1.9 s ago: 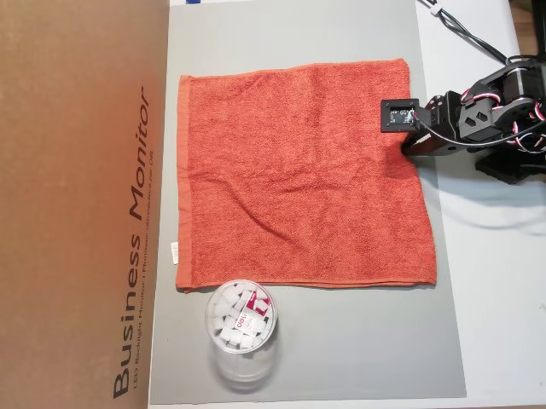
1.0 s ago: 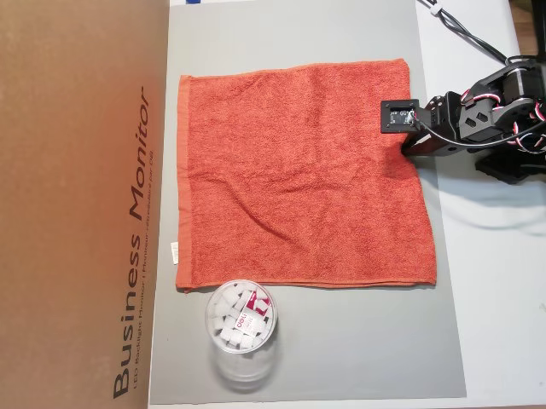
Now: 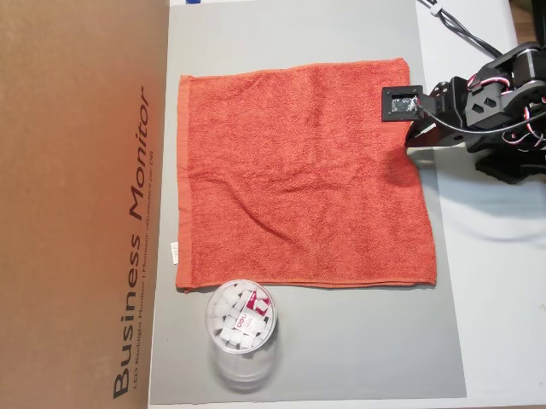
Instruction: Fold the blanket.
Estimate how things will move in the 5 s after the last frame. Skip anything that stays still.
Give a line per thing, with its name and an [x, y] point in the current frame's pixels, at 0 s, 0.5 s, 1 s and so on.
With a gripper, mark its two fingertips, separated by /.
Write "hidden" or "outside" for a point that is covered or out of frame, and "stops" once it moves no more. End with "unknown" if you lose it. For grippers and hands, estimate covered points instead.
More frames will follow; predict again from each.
gripper: [406, 142]/[406, 142] [398, 129]/[398, 129] [393, 134]/[393, 134] [409, 169]/[409, 169] [437, 202]/[437, 202] [438, 202]/[438, 202] [457, 220]/[422, 204] [471, 250]/[433, 235] [476, 255]/[439, 245] [464, 269]/[428, 258] [455, 276]/[420, 266]

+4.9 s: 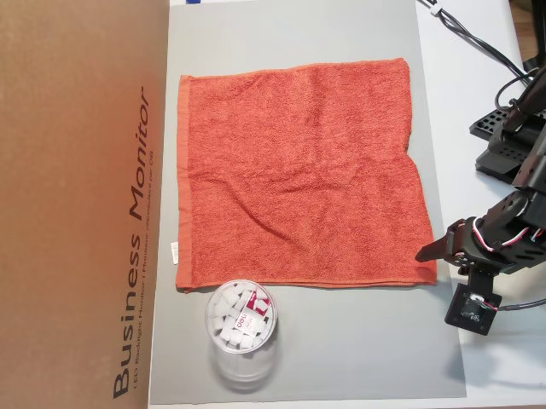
orange towel: [302, 176] [302, 176] [302, 176] [302, 176] [305, 177] [307, 178] [309, 178] [306, 178] [305, 174] [301, 164] [296, 158]
gripper: [457, 274]/[422, 264] [452, 273]/[418, 263] [446, 280]/[413, 270] [434, 276]/[407, 267] [431, 276]/[419, 271] [431, 275]/[430, 275] [431, 275]/[430, 275] [415, 269]/[413, 269] [420, 248]/[419, 247] [421, 202]/[420, 201] [406, 173]/[406, 172]

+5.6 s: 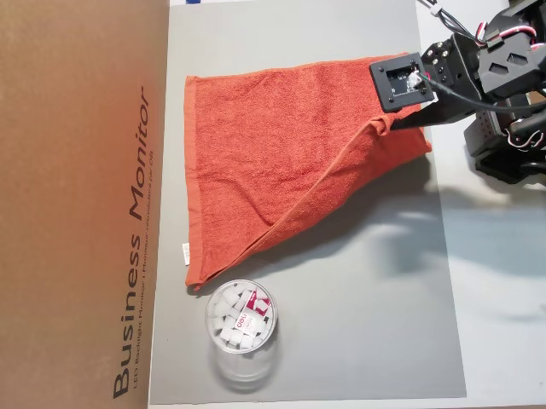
orange towel: [289, 151] [281, 145] [276, 135] [272, 134] [269, 134] [265, 132] [263, 128] [257, 124] [249, 120] [242, 117] [241, 117]
gripper: [385, 125]/[384, 124] [351, 95]/[351, 93] [321, 49]/[321, 48] [289, 43]/[289, 42] [255, 46]/[255, 45] [232, 43]/[232, 42] [224, 38]/[224, 37] [214, 50]/[215, 48] [202, 50]/[202, 49] [191, 30]/[192, 29] [191, 30]/[191, 29]

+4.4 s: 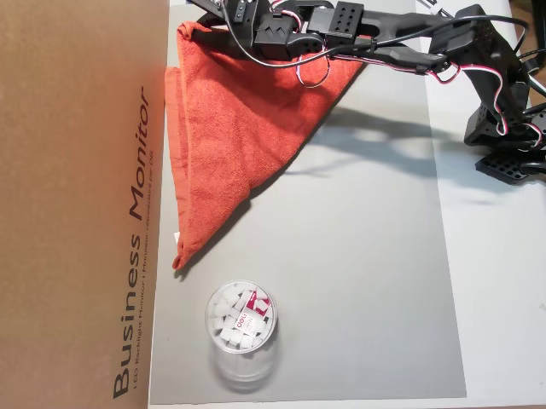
gripper: [191, 29]/[192, 28] [191, 32]/[191, 31] [200, 41]/[200, 40] [196, 53]/[204, 34] [196, 58]/[207, 37] [221, 46]/[231, 29] [258, 23]/[272, 13] [295, 16]/[310, 14] [333, 28]/[347, 35] [367, 42]/[380, 54] [372, 39]/[385, 51]

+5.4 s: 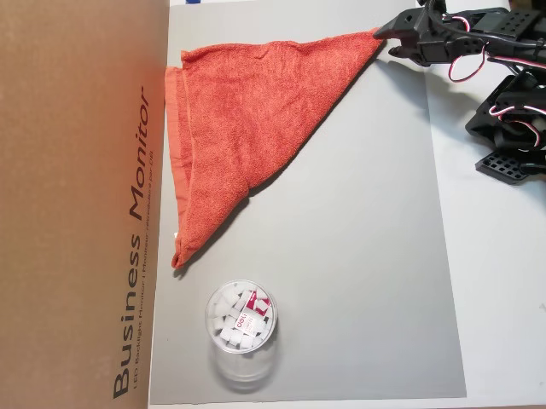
orange towel: [242, 120] [242, 120] [242, 120] [242, 120] [244, 119] [246, 117] [246, 117] [243, 118] [238, 122] [233, 126] [227, 137]
gripper: [373, 37]/[386, 50] [369, 34]/[383, 43] [365, 36]/[379, 45] [361, 37]/[368, 40] [362, 37]/[363, 37] [362, 15]/[363, 15] [347, 15]/[347, 15] [319, 14]/[320, 15] [289, 22]/[290, 22] [248, 32]/[248, 32] [219, 88]/[219, 88]

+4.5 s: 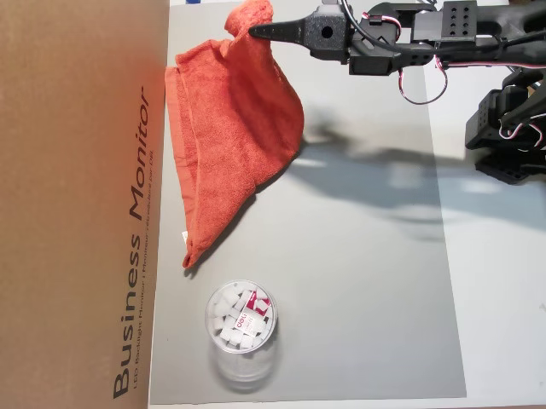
orange towel: [233, 126] [227, 137] [221, 147] [218, 154] [219, 157] [220, 159] stops
gripper: [248, 32]/[248, 32] [219, 88]/[219, 88] [205, 146]/[205, 145] [194, 191]/[194, 190] [195, 232]/[195, 231] [204, 244]/[204, 243] [211, 247]/[211, 246] [210, 251]/[202, 228] [204, 257]/[195, 233] [197, 258]/[196, 255] [199, 223]/[199, 223]

